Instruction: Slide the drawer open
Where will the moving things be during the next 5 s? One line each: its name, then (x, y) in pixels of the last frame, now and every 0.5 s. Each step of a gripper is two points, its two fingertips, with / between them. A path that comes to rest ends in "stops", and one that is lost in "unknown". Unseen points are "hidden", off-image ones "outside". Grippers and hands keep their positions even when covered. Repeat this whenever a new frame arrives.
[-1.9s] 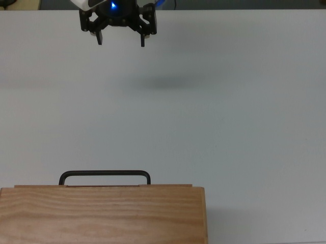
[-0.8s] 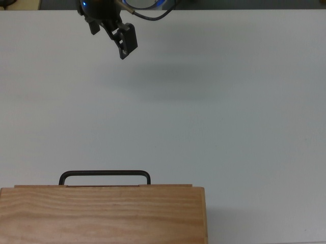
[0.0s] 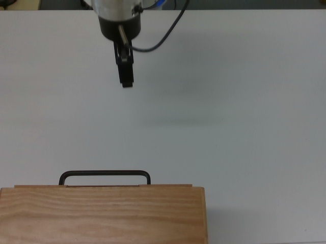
wooden drawer with black handle: (102, 239) (102, 239) (102, 239) (102, 239) (102, 239) (102, 238) (102, 236) (104, 219) (106, 203) (107, 191) (106, 191)
gripper: (125, 57)/(127, 85) (123, 116)/(120, 139) (108, 154)/(100, 168) (107, 170)/(101, 178) (111, 171)/(106, 179) (109, 175)/(108, 178) (109, 174)/(108, 176) (111, 155)/(109, 157) (113, 133)/(112, 136) (114, 120)/(113, 123) (116, 105)/(115, 108)

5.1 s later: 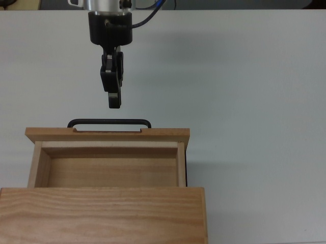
wooden drawer with black handle: (106, 191) (106, 191) (106, 191) (107, 189) (109, 166) (110, 149) (111, 138) (111, 135) stops
gripper: (116, 106)/(115, 108) (117, 109)/(113, 120) (111, 123)/(108, 131) (110, 125)/(109, 128) (114, 103)/(113, 107) (119, 84)/(119, 88) (120, 70)/(120, 74) (121, 69)/(120, 72) (120, 50)/(119, 66) (115, 19)/(120, 47) (108, 14)/(132, 36)

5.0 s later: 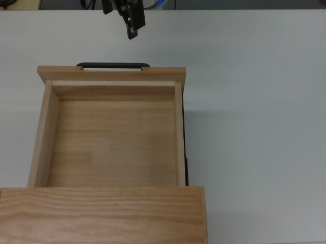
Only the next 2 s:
gripper: (109, 14)/(132, 36) (103, 21)/(138, 32) (101, 23)/(138, 28) (101, 21)/(138, 25) (94, 15)/(132, 20)

